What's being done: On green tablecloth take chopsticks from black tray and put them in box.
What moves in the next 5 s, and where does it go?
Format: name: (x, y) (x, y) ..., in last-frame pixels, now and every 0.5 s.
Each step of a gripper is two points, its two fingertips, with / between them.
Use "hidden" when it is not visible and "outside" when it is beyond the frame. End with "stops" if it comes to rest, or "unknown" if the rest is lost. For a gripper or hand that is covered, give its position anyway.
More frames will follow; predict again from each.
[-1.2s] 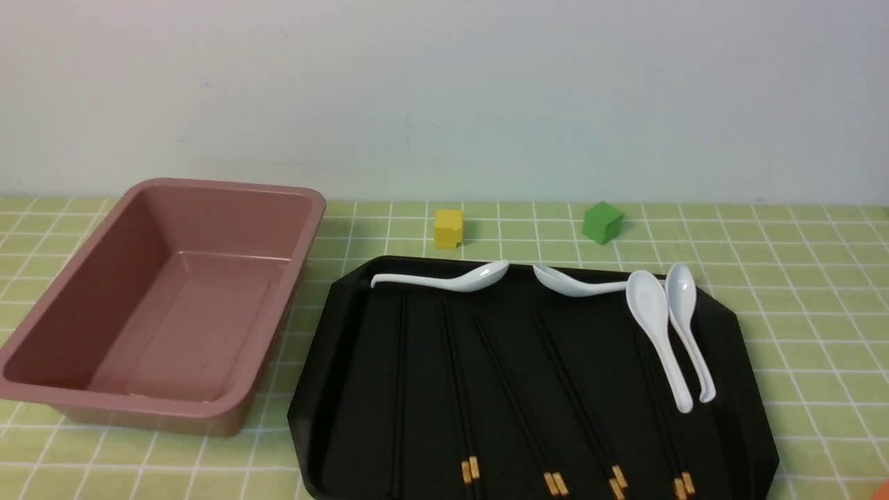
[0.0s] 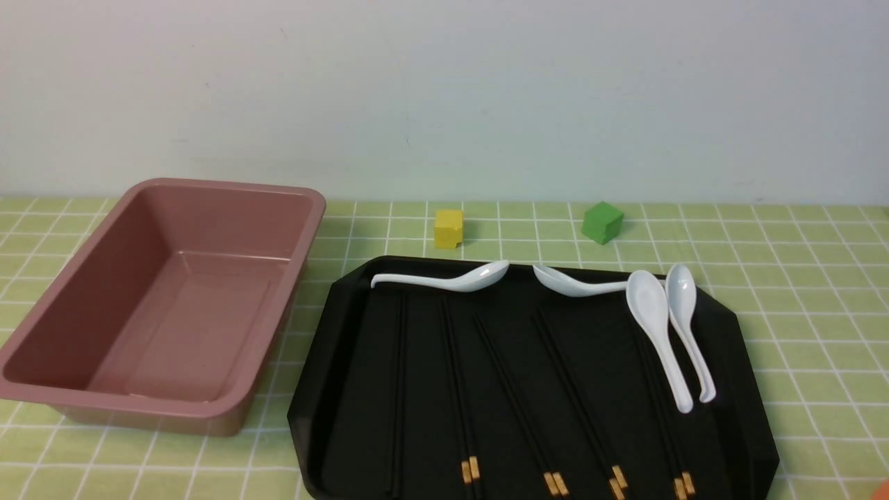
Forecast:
black chopstick: (397, 397) (397, 397) (397, 397) (397, 397) (397, 397) (397, 397) (397, 397) (397, 397) (397, 397) (254, 248) (178, 250)
black chopstick: (403, 397) (403, 397) (403, 397) (403, 397) (403, 397) (403, 397) (403, 397) (403, 397) (403, 397) (258, 249) (183, 251)
robot's left gripper: outside outside outside outside (196, 465)/(196, 465) (398, 435)/(398, 435) (393, 416)/(418, 416) (390, 432)/(422, 433) (402, 432)/(412, 432) (287, 279)/(299, 277) (142, 274)/(153, 273)

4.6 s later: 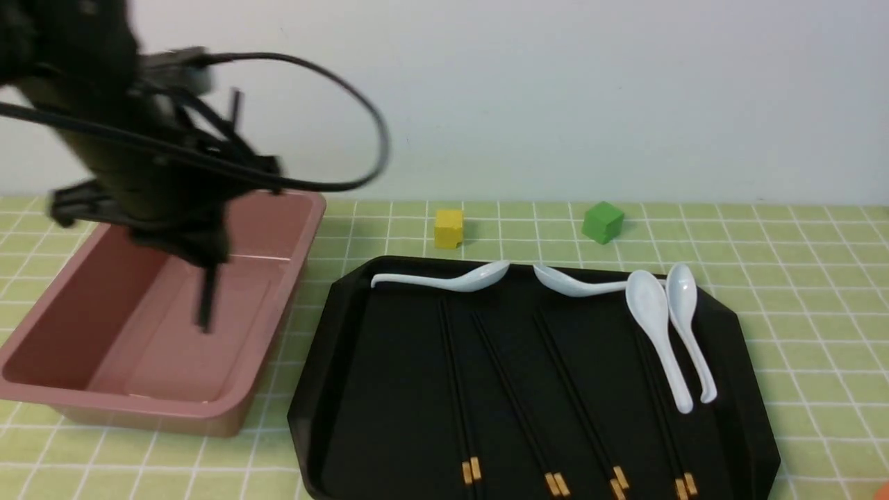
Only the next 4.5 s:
black chopstick: (218, 211) (168, 260) (158, 296) (157, 322) stops
black chopstick: (222, 212) (174, 261) (181, 299) (197, 326) stops
robot's left gripper: (215, 257)/(227, 255) (144, 290)/(157, 290) (106, 285)/(123, 285) outside outside outside outside outside stops

